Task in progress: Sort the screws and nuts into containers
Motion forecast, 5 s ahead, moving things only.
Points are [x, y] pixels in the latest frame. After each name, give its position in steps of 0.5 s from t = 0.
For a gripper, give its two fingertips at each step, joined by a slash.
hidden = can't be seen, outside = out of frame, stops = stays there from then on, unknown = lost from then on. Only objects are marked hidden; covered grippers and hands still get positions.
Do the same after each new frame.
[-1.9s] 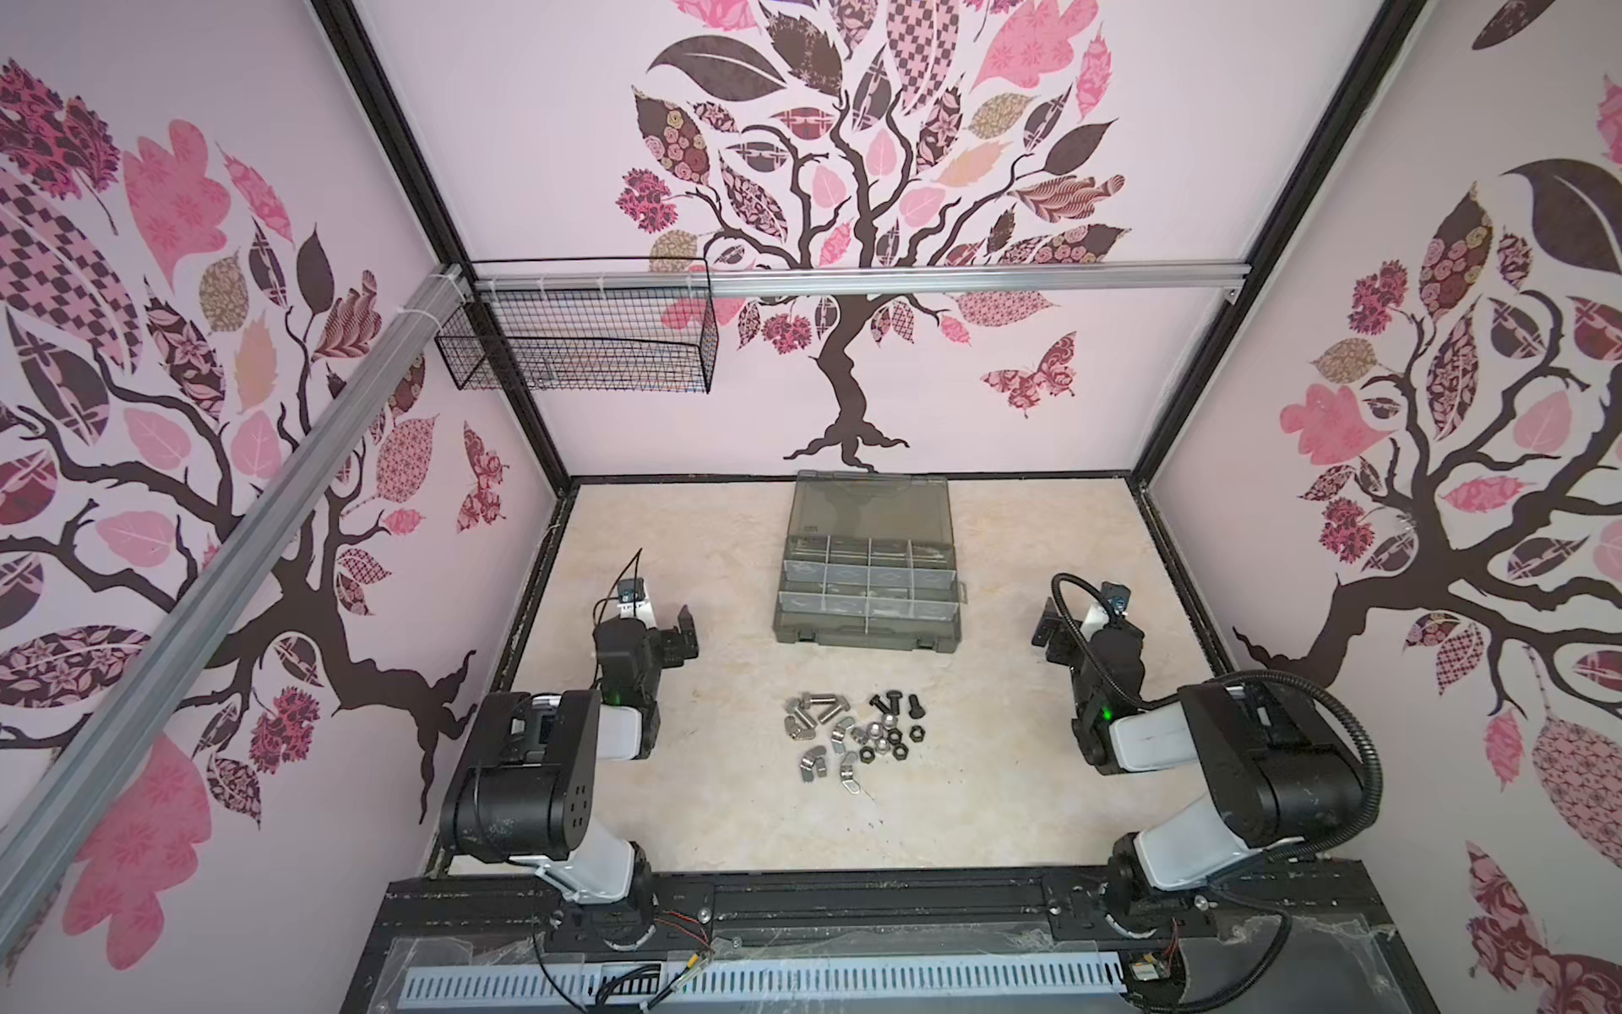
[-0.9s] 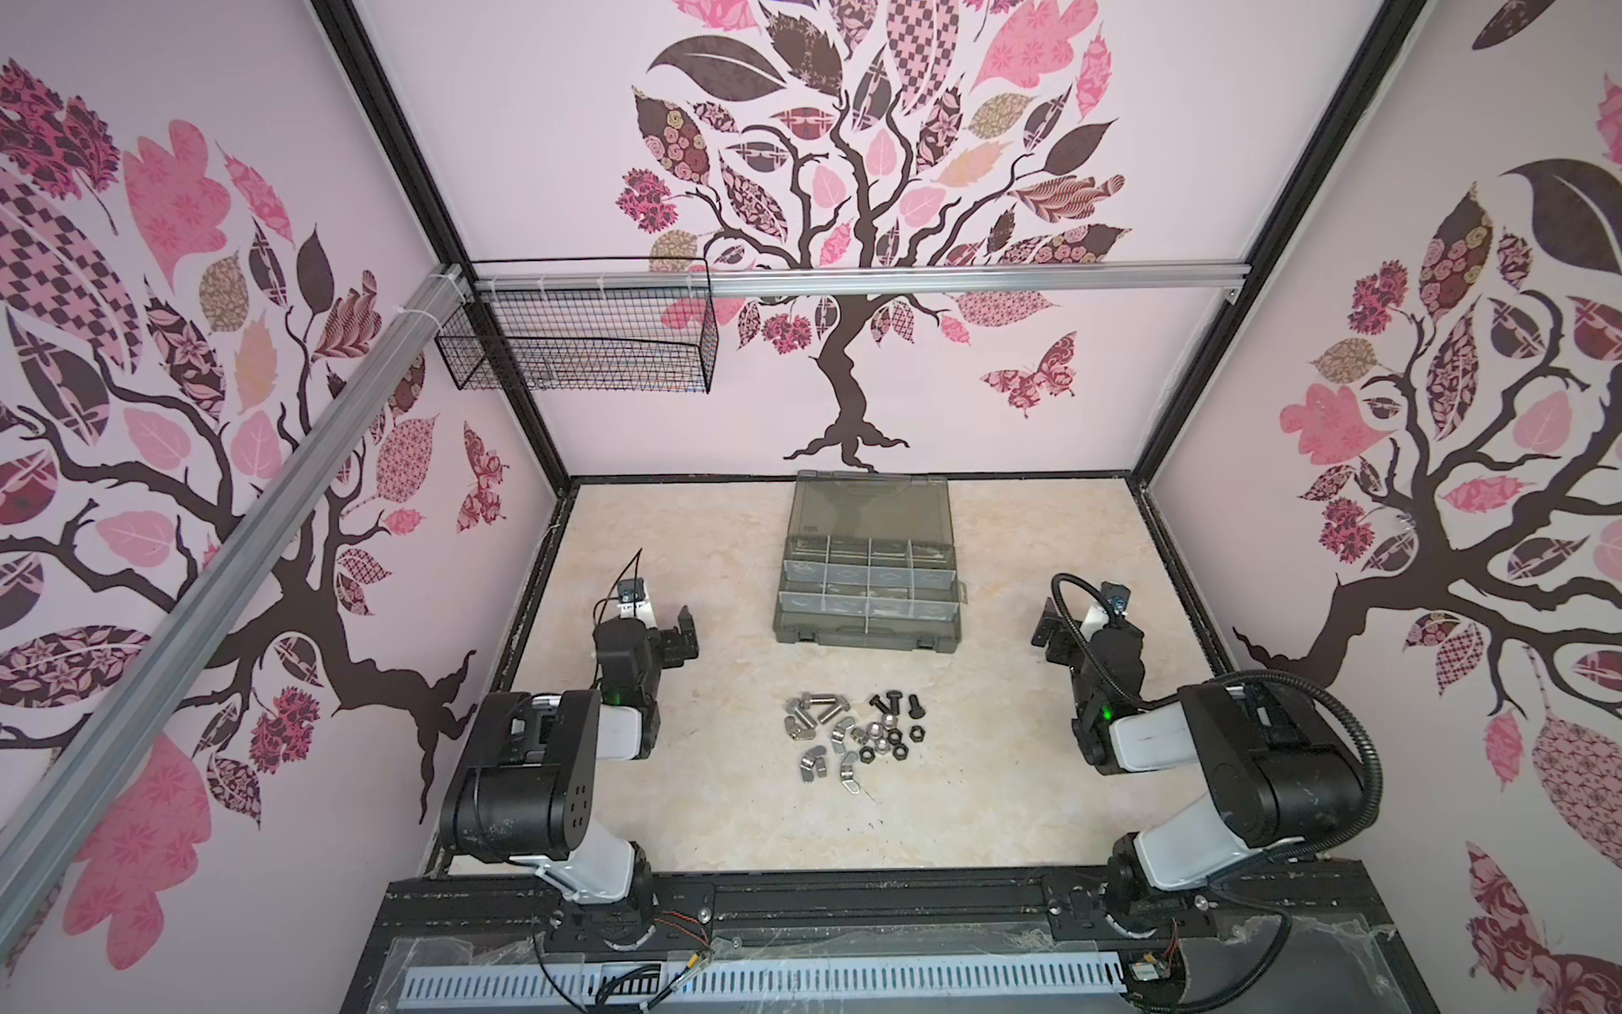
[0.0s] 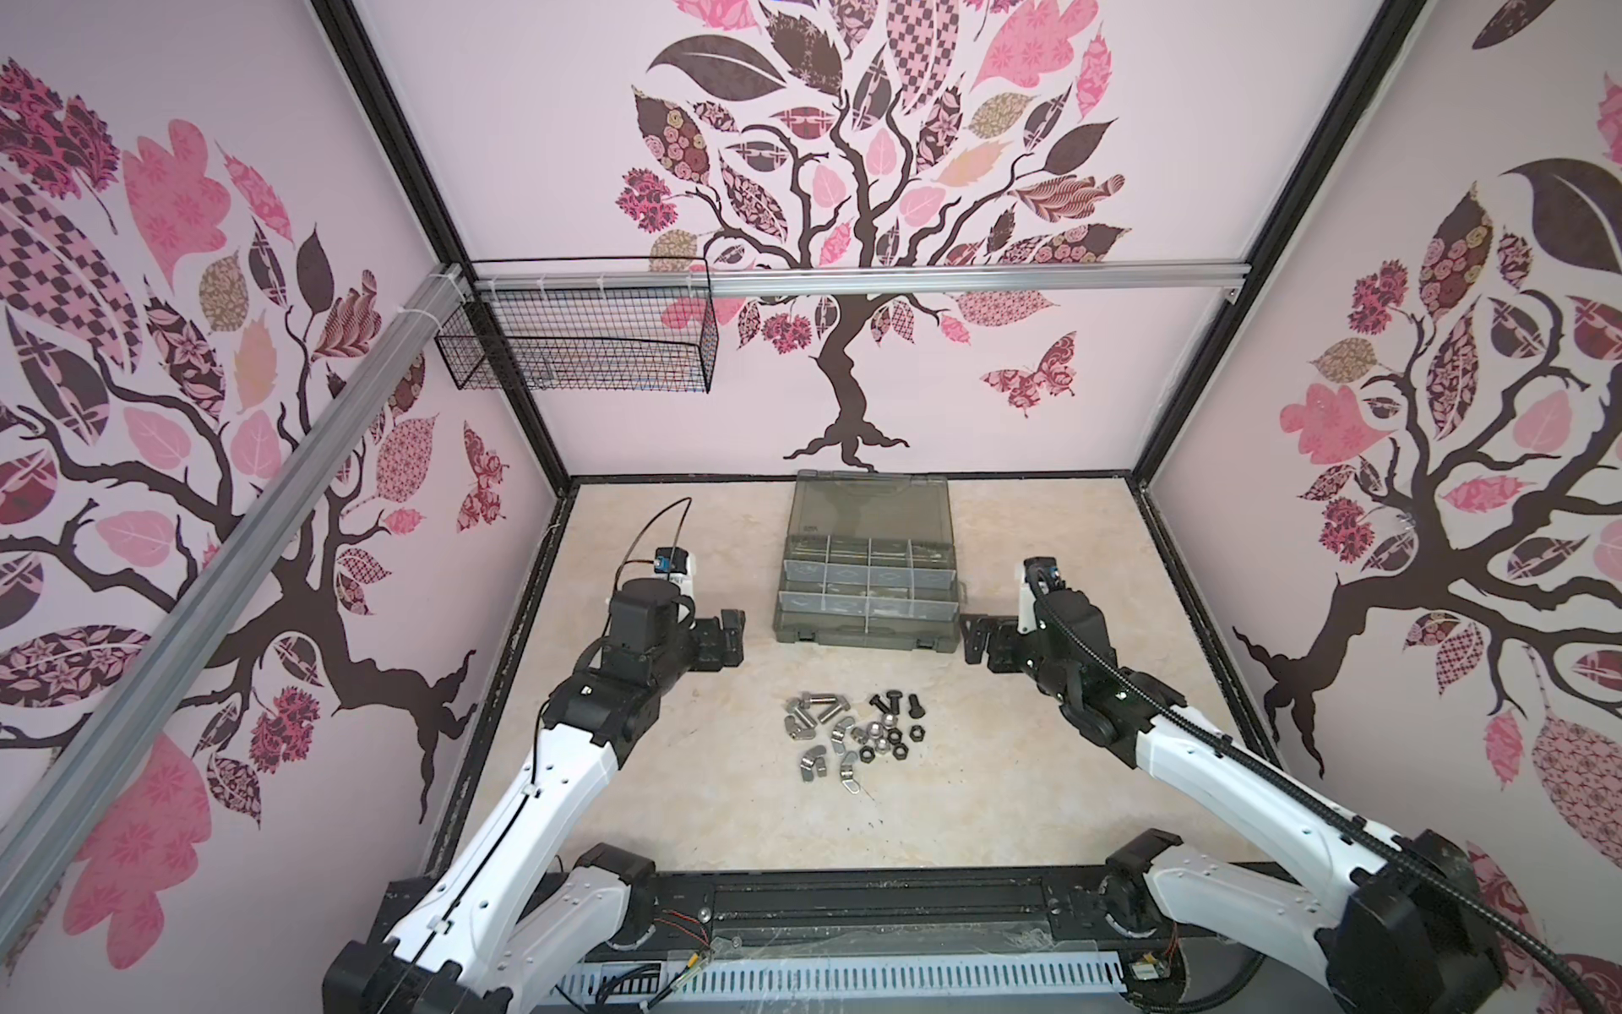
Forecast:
robot's left gripper: [681, 616]/[742, 616] [715, 700]/[767, 705] [755, 711]/[793, 714] [781, 720]/[808, 721] [797, 707]/[819, 710] [799, 695]/[817, 700] [800, 692]/[805, 694] [796, 694]/[806, 696] [796, 699]/[812, 702] [794, 692]/[800, 694] [809, 588]/[815, 589]
robot's right gripper: [962, 618]/[1020, 618] [959, 700]/[1015, 697] [951, 708]/[1006, 707] stops

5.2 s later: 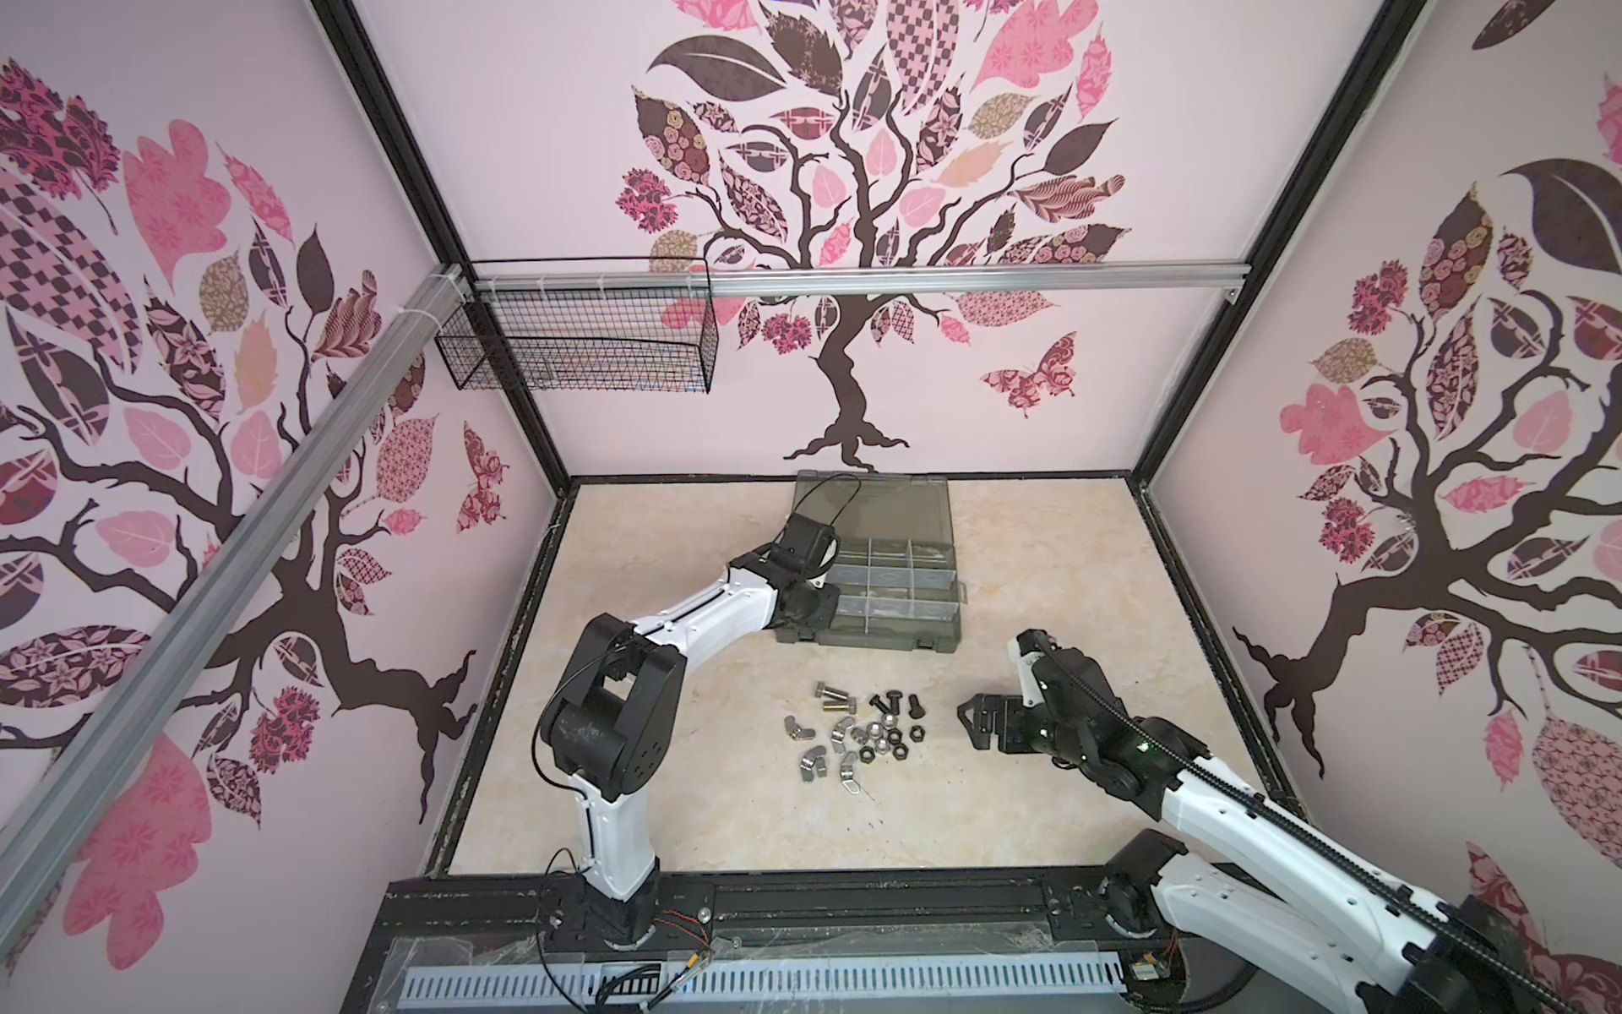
robot's left gripper: [812, 603]/[819, 605] [805, 596]/[828, 603] [773, 609]/[800, 612] [746, 644]/[774, 645] [727, 664]/[755, 664] stops
robot's right gripper: [958, 713]/[1014, 713] [959, 714]/[1015, 714] [946, 703]/[1002, 697] [844, 690]/[892, 659] [813, 684]/[848, 649] [813, 683]/[840, 654] [821, 692]/[841, 667] [826, 693]/[839, 675] stops

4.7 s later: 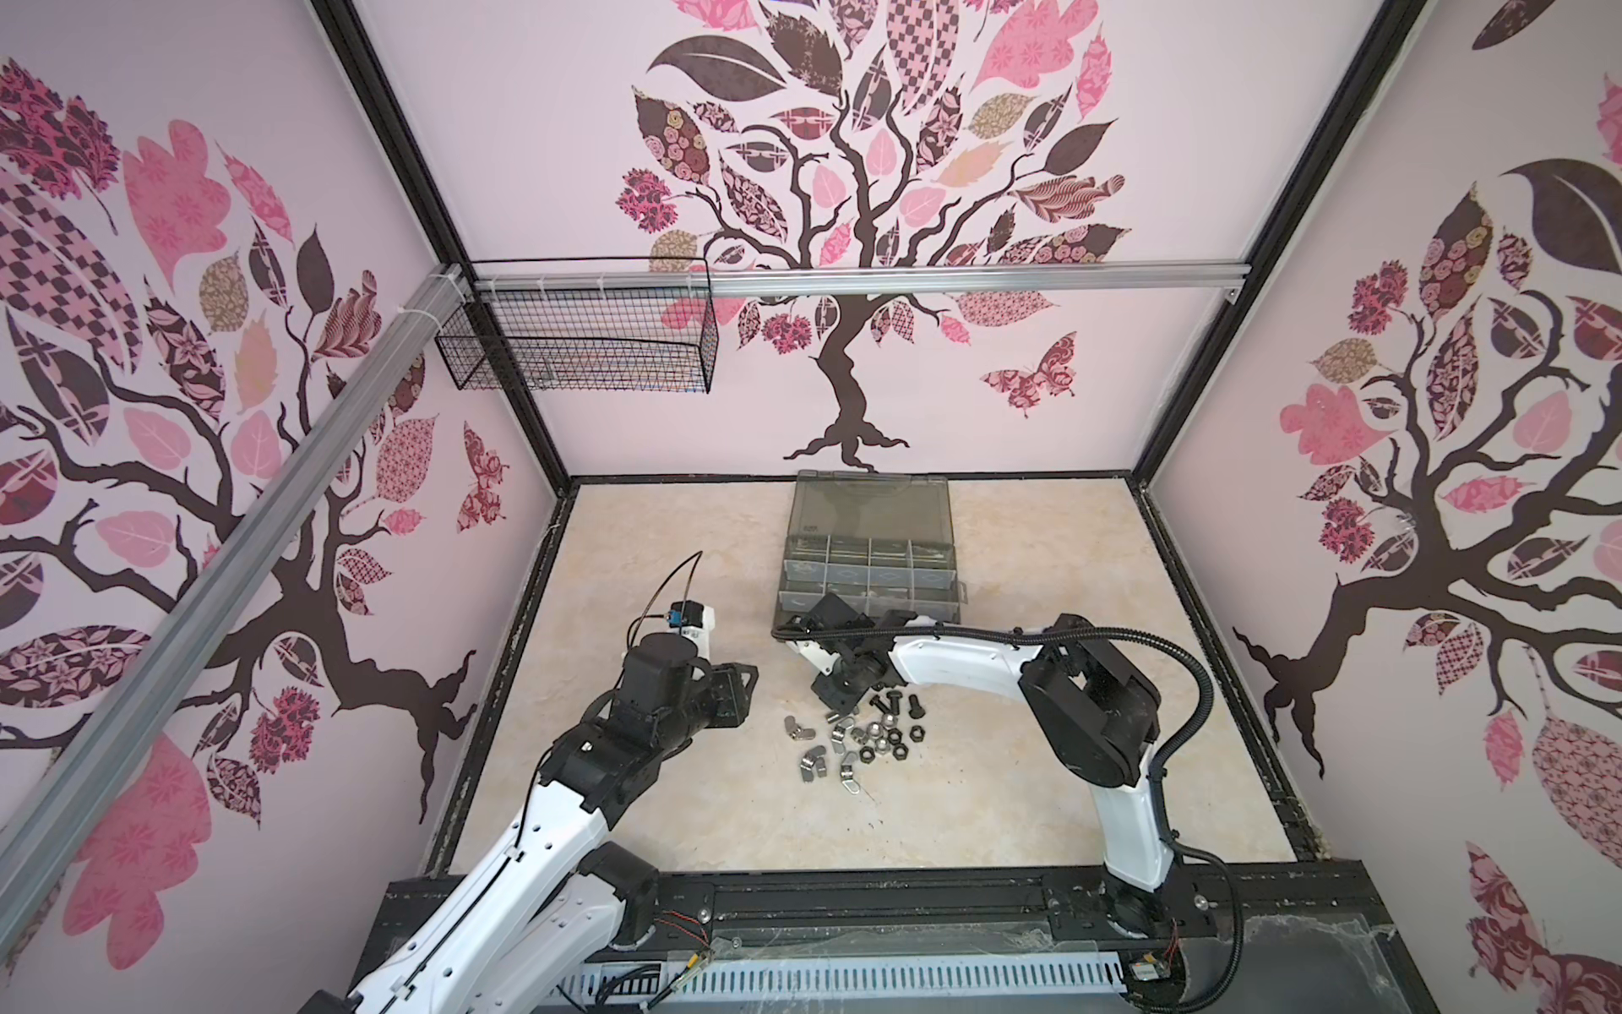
robot's left gripper: [733, 674]/[757, 673] [723, 679]/[747, 677] [719, 686]/[743, 683] [722, 689]/[746, 686] [733, 690]/[755, 688] [775, 706]/[797, 710] [825, 700]/[844, 712] [830, 705]/[845, 716] [827, 705]/[837, 712] [825, 675]/[832, 679] [828, 593]/[833, 598]
robot's right gripper: [828, 692]/[835, 684] [823, 680]/[829, 672] [811, 589]/[818, 582] [824, 613]/[836, 599] [837, 613]/[853, 597] [931, 649]/[954, 639] [944, 670]/[967, 663] stops

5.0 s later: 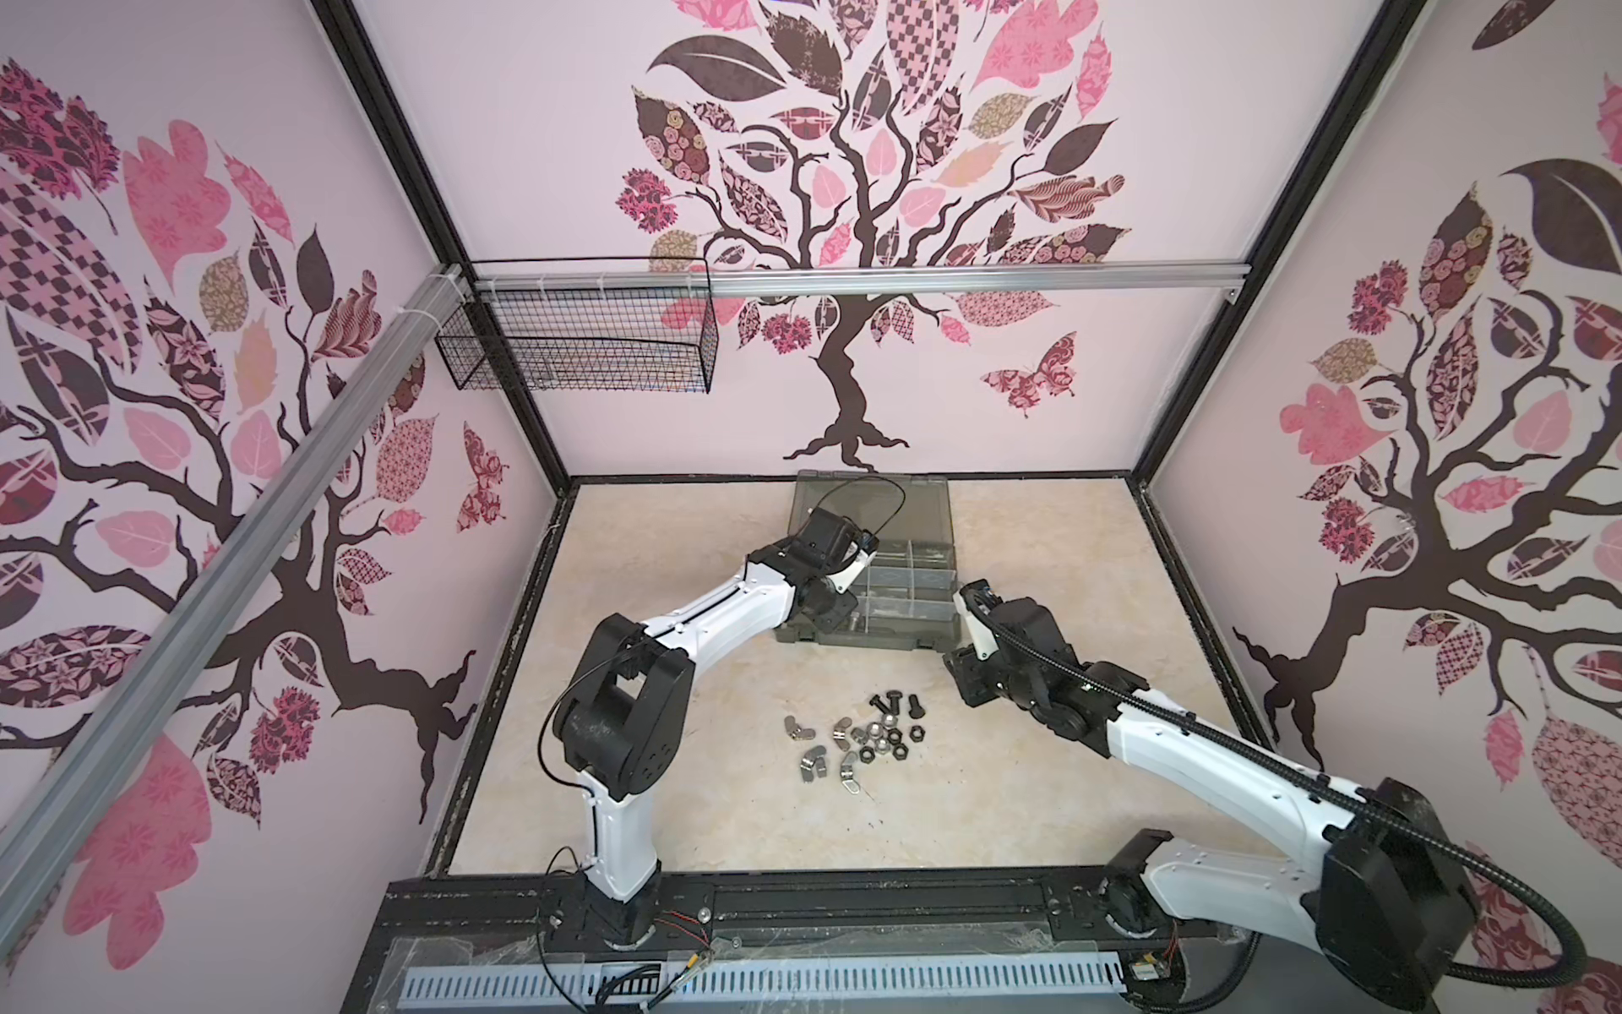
robot's left gripper: [827, 596]/[833, 602] [820, 588]/[838, 604] [784, 599]/[811, 610] [753, 644]/[783, 646] [733, 646]/[765, 648] [709, 657]/[742, 657] [701, 659]/[735, 661] [679, 657]/[710, 652] [691, 662]/[720, 657] stops
robot's right gripper: [945, 660]/[969, 650] [946, 660]/[972, 650] [937, 656]/[962, 646] [915, 650]/[939, 640] [894, 640]/[917, 632] [857, 668]/[878, 656] [837, 675]/[857, 662] [805, 709]/[824, 692] [781, 732]/[800, 713] [778, 743]/[794, 726] [791, 740]/[799, 730]

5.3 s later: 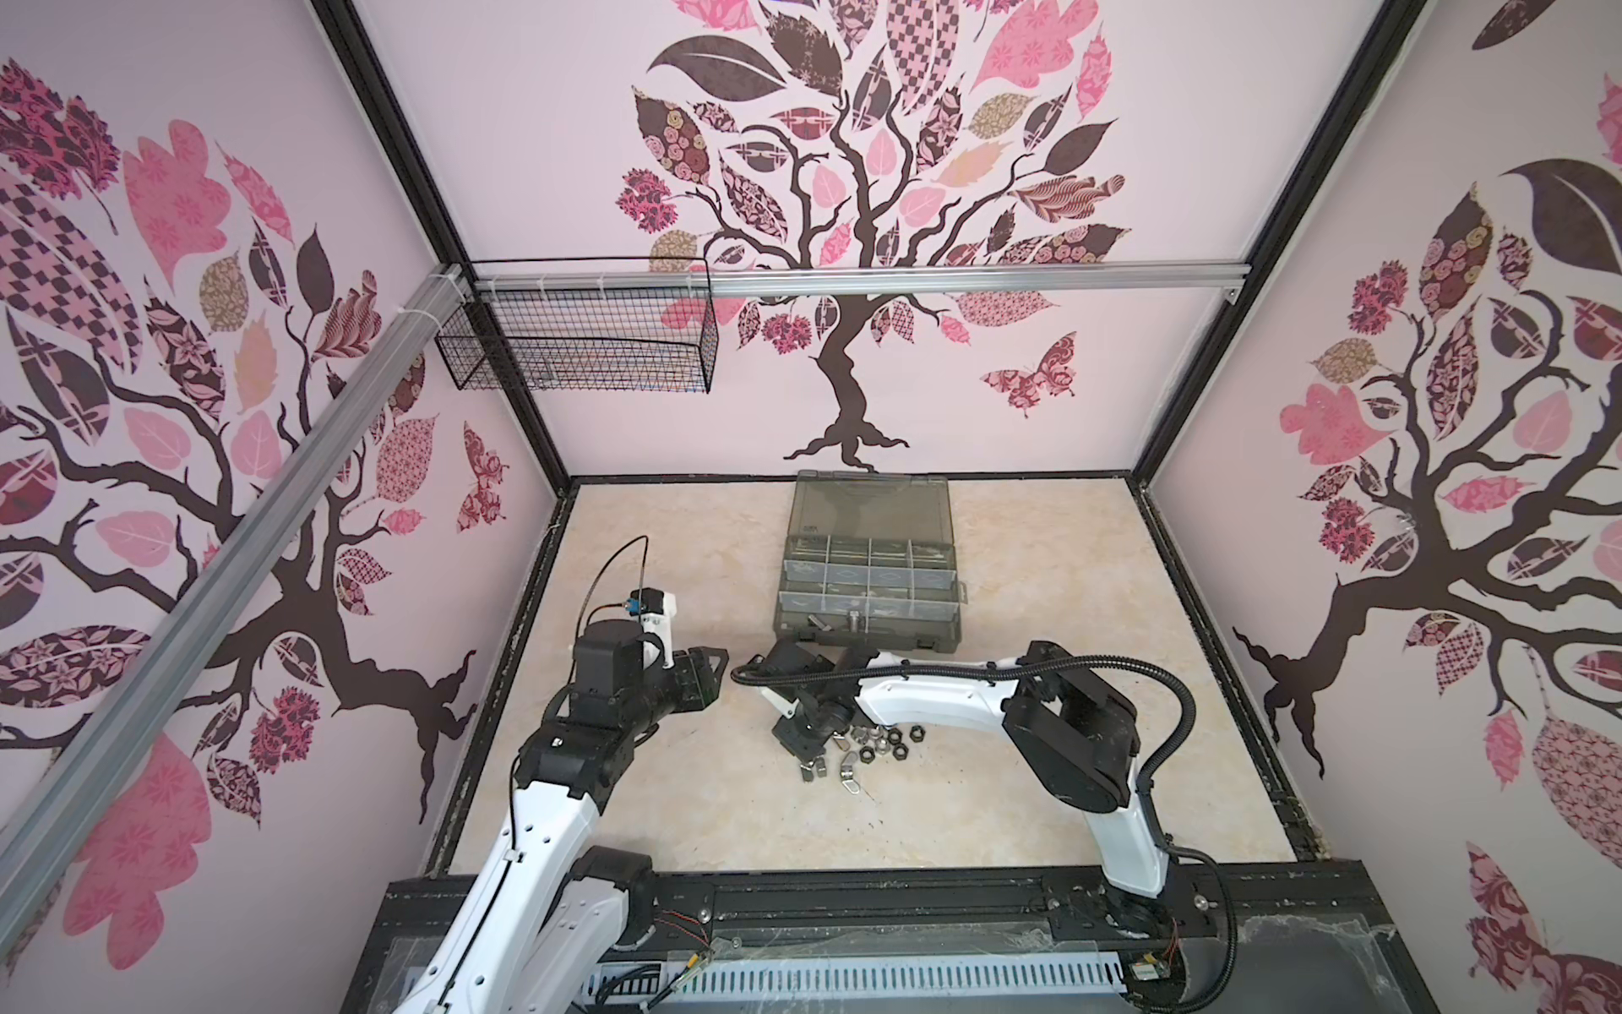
robot's left gripper: [698, 659]/[726, 655] [701, 660]/[729, 656] [701, 660]/[729, 656] [702, 660]/[730, 656] [736, 684]/[761, 684] [781, 736]/[807, 741] [778, 751]/[804, 758] [790, 750]/[815, 759] [801, 751]/[823, 760] [807, 749]/[818, 754] [845, 650]/[854, 653]
robot's right gripper: [791, 737]/[798, 729] [861, 602]/[869, 596] [894, 606]/[904, 600] [892, 615]/[907, 606] [916, 622]/[937, 612] [945, 672]/[968, 665] stops

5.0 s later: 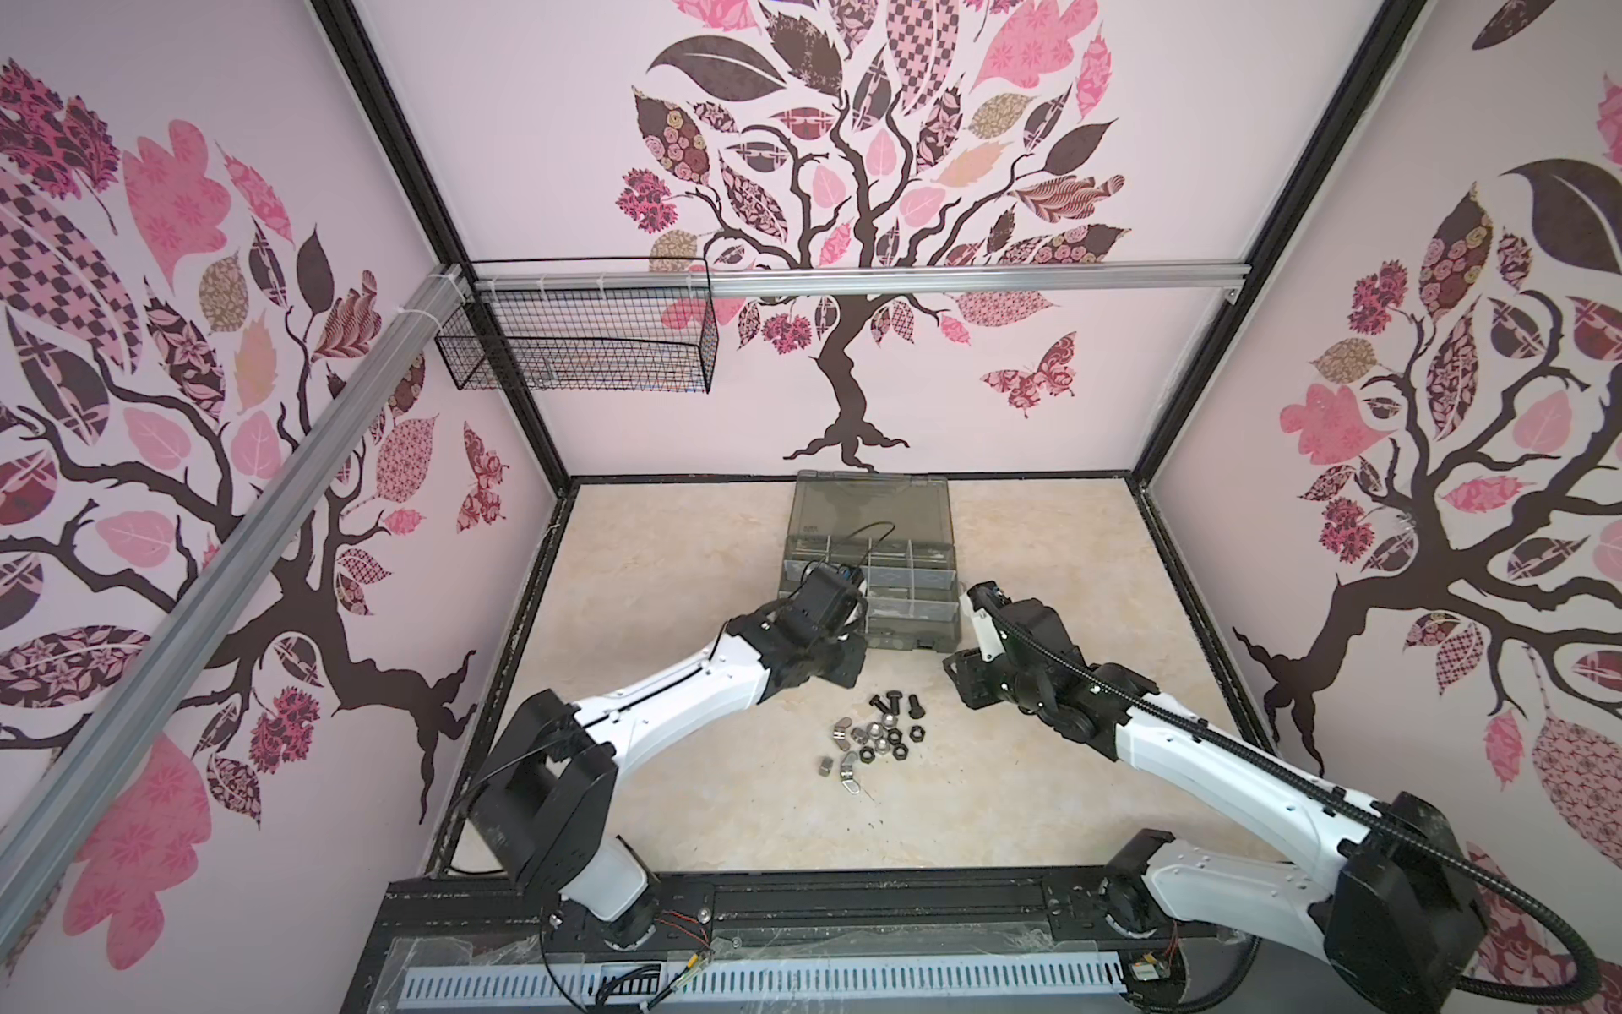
robot's left gripper: [845, 650]/[854, 653] [891, 599]/[902, 603] [880, 593]/[902, 601] [818, 618]/[844, 625] [767, 668]/[794, 674] [754, 683]/[781, 687] [741, 698]/[769, 699] stops
robot's right gripper: [944, 664]/[968, 658] [950, 665]/[973, 658] [954, 670]/[978, 663] [931, 683]/[952, 674] [855, 701]/[874, 686] [840, 736]/[858, 721] [832, 738]/[850, 723] [829, 734]/[847, 719] [832, 734]/[848, 722] [833, 734]/[842, 727] [826, 732]/[834, 725]

